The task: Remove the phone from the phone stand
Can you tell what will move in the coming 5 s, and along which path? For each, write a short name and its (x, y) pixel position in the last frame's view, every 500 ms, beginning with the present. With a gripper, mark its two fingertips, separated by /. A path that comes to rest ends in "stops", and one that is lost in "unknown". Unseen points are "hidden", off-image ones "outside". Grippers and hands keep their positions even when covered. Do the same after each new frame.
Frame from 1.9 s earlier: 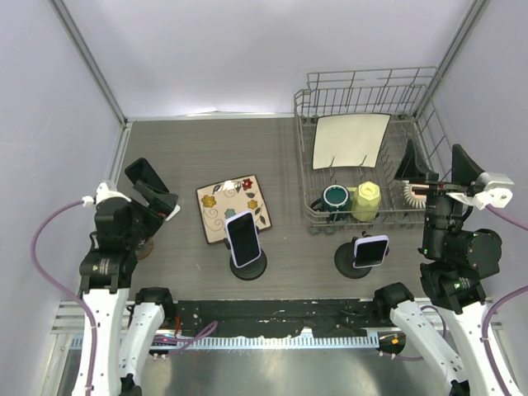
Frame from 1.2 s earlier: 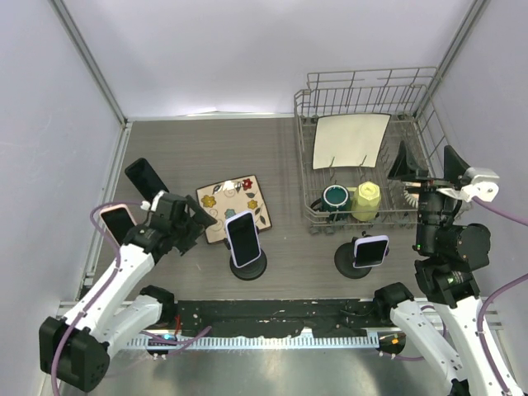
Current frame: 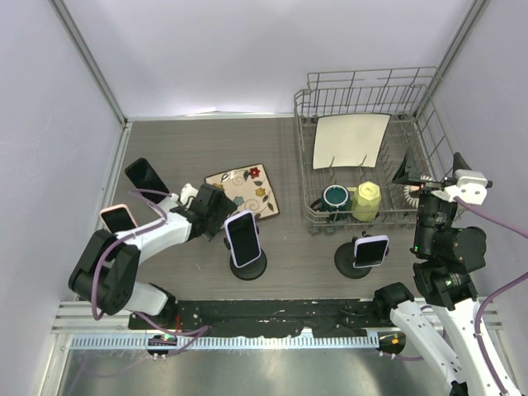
square floral plate: (242, 196) (258, 171) (273, 158) (273, 158) (273, 157) (272, 154) (272, 151) (271, 148) stops
robot's left gripper: (217, 229)/(234, 208) (228, 194)/(243, 174) (238, 173)/(254, 155) (236, 176)/(259, 166) (250, 185)/(273, 179) (231, 156)/(252, 146) (238, 170)/(259, 160) (272, 184)/(292, 175) (281, 188)/(300, 176) (280, 185)/(298, 171) (242, 158)/(257, 141)

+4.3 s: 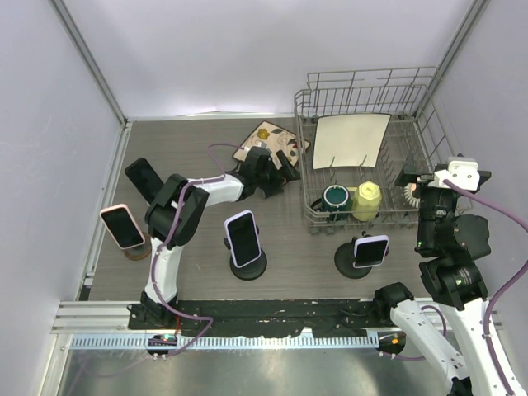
square floral plate: (271, 148) (271, 147) (271, 147) (271, 147) (270, 146) (269, 143) (268, 139) stops
robot's left gripper: (282, 189)/(301, 176) (259, 171)/(276, 156) (237, 158)/(257, 145) (249, 170)/(274, 176) (254, 169)/(278, 178) (253, 168)/(277, 177) (227, 161)/(252, 165) (216, 161)/(241, 162) (191, 140)/(222, 135) (204, 190)/(228, 199) (226, 216)/(240, 222)
robot's right gripper: (410, 150)/(456, 152) (412, 152)/(458, 155) (403, 153)/(448, 153) (401, 153)/(445, 152) (400, 154)/(444, 153) (400, 155)/(445, 153) (400, 155)/(444, 153) (392, 152)/(436, 148) (346, 153)/(381, 137) (330, 165)/(359, 148) (325, 167)/(353, 150)

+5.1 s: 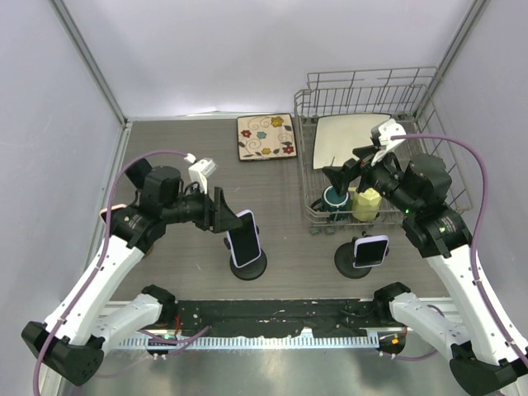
phone in lavender case: (243, 238) (244, 235) (225, 187) (227, 175) (227, 174) (225, 173) hidden (229, 172) (231, 177) hidden hidden
black round-base phone stand: (246, 257) (247, 255) (227, 210) (228, 198) (229, 197) (229, 197) hidden hidden (236, 205) (243, 215) (246, 218)
robot's left gripper: (231, 218)/(242, 223) (239, 219)/(241, 219) (216, 172)/(219, 172) (217, 161)/(219, 160) (213, 165)/(225, 161) (172, 159)/(202, 150) (120, 201)/(151, 186) (126, 214)/(157, 202) (149, 212)/(180, 206) (197, 210)/(223, 214) (229, 199)/(248, 209)
robot's right gripper: (325, 168)/(352, 150) (322, 167)/(350, 151) (316, 162)/(343, 148) (289, 168)/(312, 154) (268, 171)/(294, 157) (238, 180)/(267, 164) (192, 173)/(224, 160) (207, 171)/(227, 163) (224, 167)/(228, 166) (242, 180)/(245, 178) (242, 185)/(245, 183)

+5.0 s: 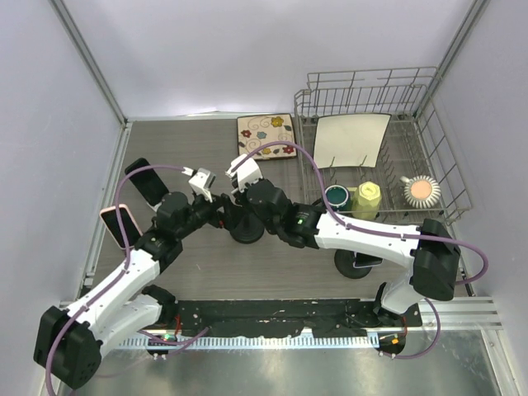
black round-base phone stand: (246, 218) (246, 218) (246, 218) (246, 218) (246, 218) (266, 214) (261, 215) (255, 218) (254, 219) (253, 221) (255, 223)
robot's left gripper: (228, 200)/(248, 209) (237, 198)/(247, 205) (240, 198)/(246, 202) (239, 198)/(246, 202) (239, 200)/(245, 202) (221, 194)/(222, 194) (233, 197)/(248, 208) (246, 196)/(258, 207) (256, 200)/(261, 206) (250, 197)/(262, 210) (253, 201)/(262, 211)
robot's right gripper: (242, 185)/(246, 182) (240, 187)/(243, 185) (241, 186)/(244, 183) (243, 185)/(247, 183) (246, 186)/(249, 184) (269, 183)/(273, 181) (259, 185)/(262, 183) (251, 189)/(254, 186) stops

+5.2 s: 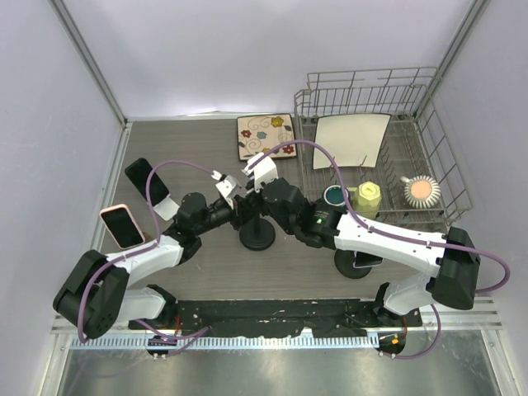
phone in lavender case: hidden hidden (261, 190) (263, 189) hidden hidden hidden hidden hidden (276, 172) (275, 172)
black round-base phone stand: (256, 224) (256, 226) (250, 227) (248, 228) (246, 224) (232, 209) (219, 174) (216, 146) stops
robot's left gripper: (259, 205)/(260, 207) (257, 204)/(259, 206) (254, 204)/(257, 206) (248, 205)/(252, 207) (240, 202)/(243, 203) (230, 195)/(234, 196) (217, 151)/(221, 151) (210, 124)/(215, 124) (192, 140)/(218, 142) (217, 176)/(247, 187) (249, 191)/(276, 212)
robot's right gripper: (254, 190)/(258, 188) (256, 192)/(260, 190) (260, 197)/(264, 195) (260, 194)/(264, 193) (271, 187)/(275, 186) (270, 183)/(274, 181) (279, 184)/(283, 182) (288, 185)/(292, 183) (284, 182)/(288, 180) (275, 170)/(280, 169) (271, 176)/(276, 176)

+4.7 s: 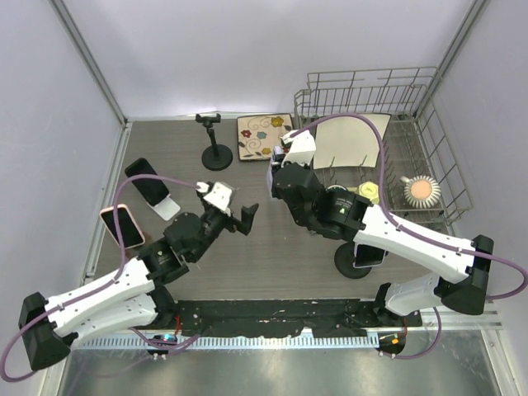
phone in lavender case: (276, 172) (275, 172) (273, 173) (265, 177) (258, 186) (266, 191) (278, 191) (277, 195) stops
robot's left gripper: (229, 186)/(258, 203) (255, 184)/(282, 204) (269, 184)/(276, 188) (267, 193)/(270, 194) (244, 198)/(246, 198) (269, 202)/(271, 202) (278, 201)/(280, 200) (265, 207)/(282, 199) (243, 197)/(267, 194) (286, 211)/(302, 235) (334, 224)/(341, 257)
robot's right gripper: (275, 170)/(279, 169) (271, 177)/(275, 176) (276, 173)/(280, 173) (272, 170)/(293, 174) (293, 157)/(325, 160) (314, 159)/(348, 160) (334, 164)/(368, 167) (324, 168)/(359, 168) (325, 173)/(362, 173) (334, 166)/(369, 171) (343, 150)/(378, 159)

